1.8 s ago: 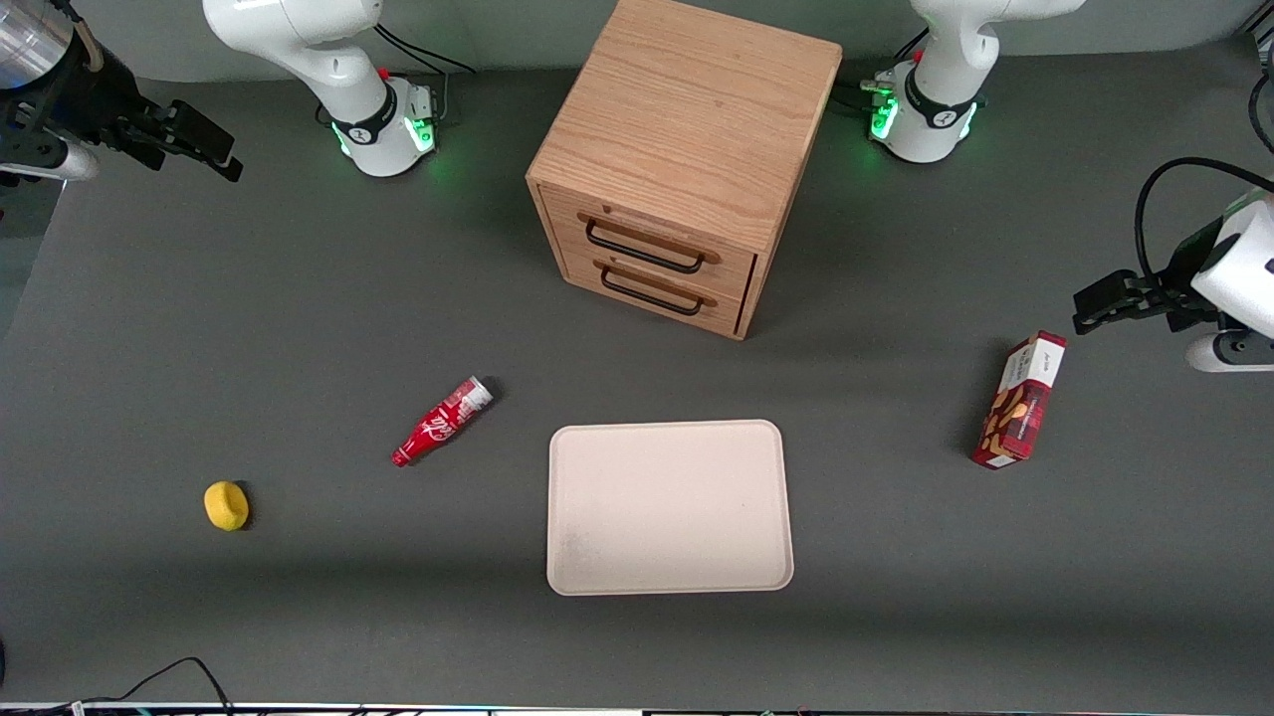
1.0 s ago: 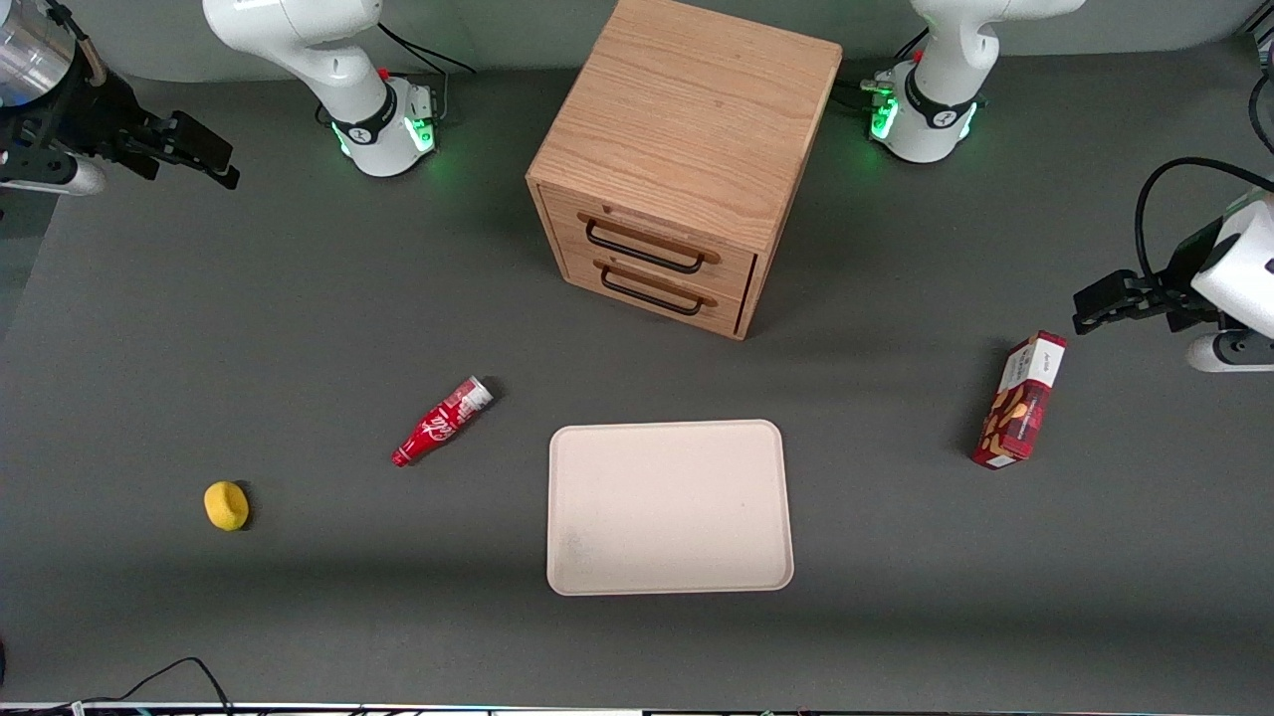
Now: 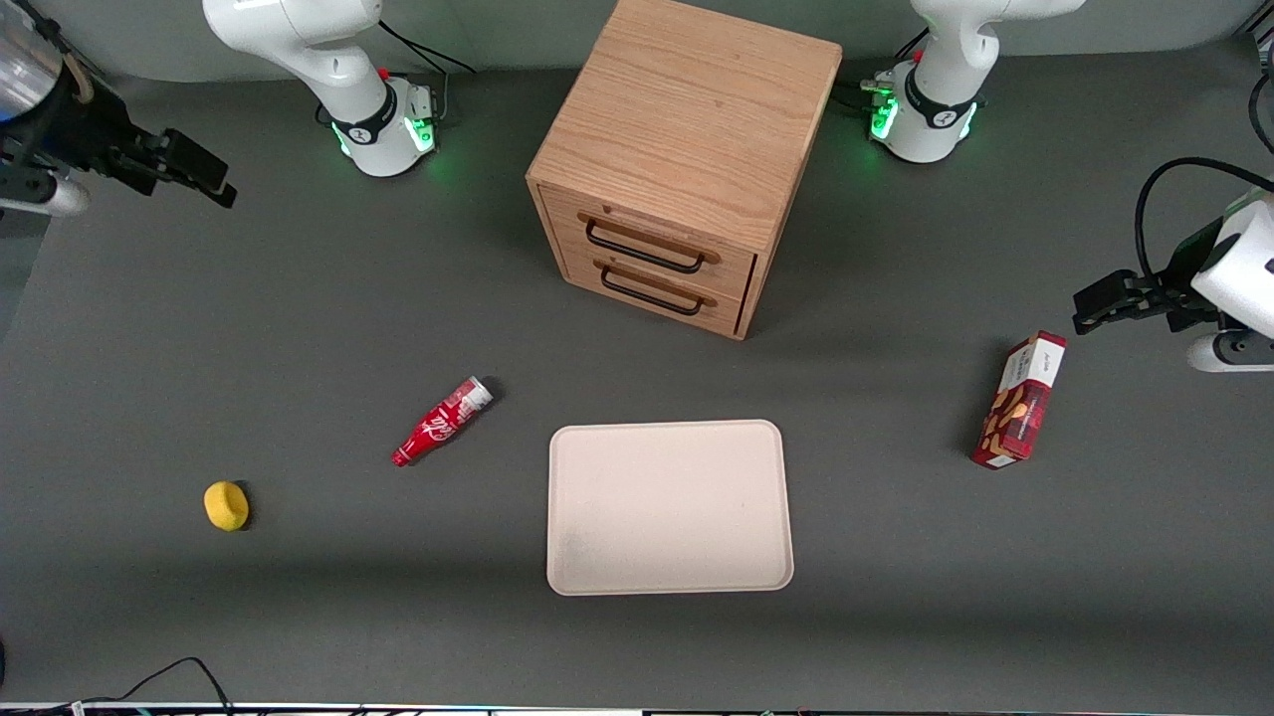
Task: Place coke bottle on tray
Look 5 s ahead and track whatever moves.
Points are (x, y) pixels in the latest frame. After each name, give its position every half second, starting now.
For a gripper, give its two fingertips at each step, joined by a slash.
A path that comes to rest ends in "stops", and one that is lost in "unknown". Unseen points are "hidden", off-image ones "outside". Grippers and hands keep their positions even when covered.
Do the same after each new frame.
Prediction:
red coke bottle: (444, 420) (444, 420) (444, 420) (444, 420) (444, 420) (443, 421) (440, 423) (446, 421) (466, 420) (503, 447) (559, 477)
gripper: (158, 190)/(231, 200) (253, 275)/(309, 314) (381, 349)/(419, 395) (413, 386)/(444, 430) (431, 400)/(459, 441) (440, 407)/(461, 436) (443, 415)/(460, 438) (437, 414)/(459, 438) (450, 406)/(483, 420) (504, 450)/(538, 452) (558, 476)/(588, 478)

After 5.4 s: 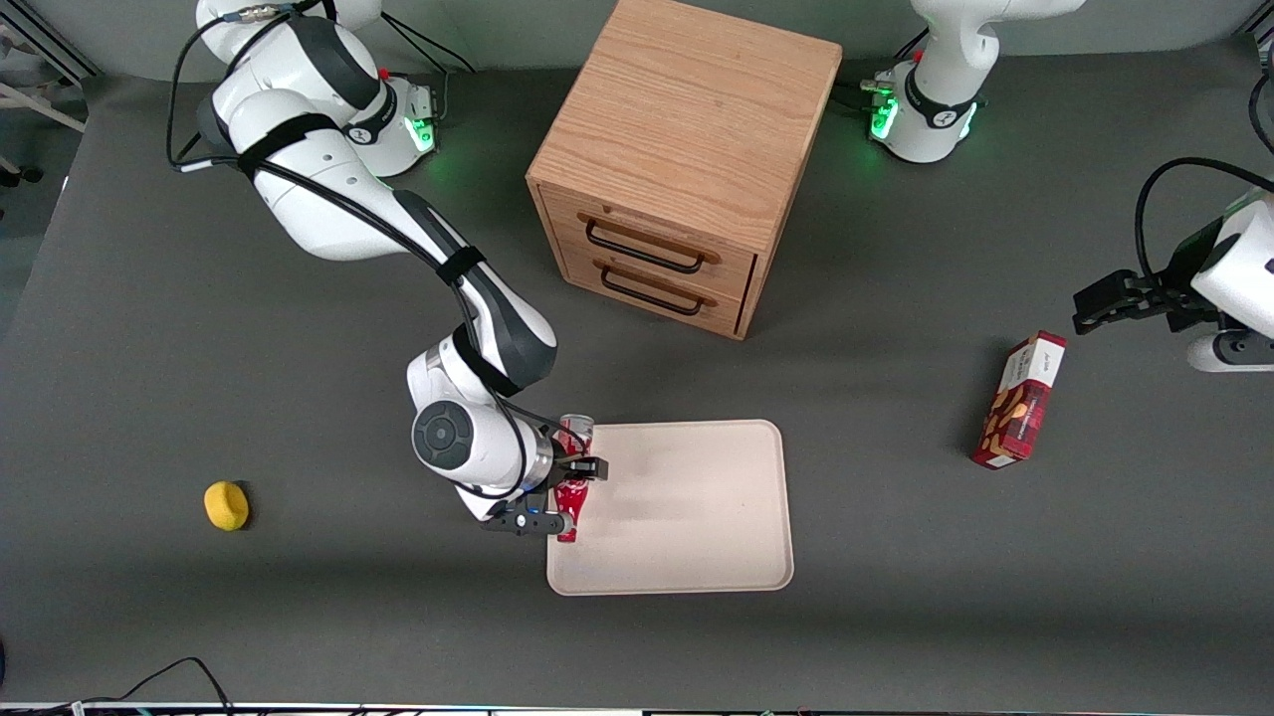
gripper: (566, 474)/(596, 475) (562, 478)/(591, 478) (567, 478)/(596, 478) (562, 478)/(599, 477) (555, 478)/(605, 476) (555, 478)/(605, 476) (555, 478)/(605, 477) (535, 483)/(591, 481) (375, 413)/(446, 418) (189, 273)/(269, 286) (149, 187)/(217, 202)

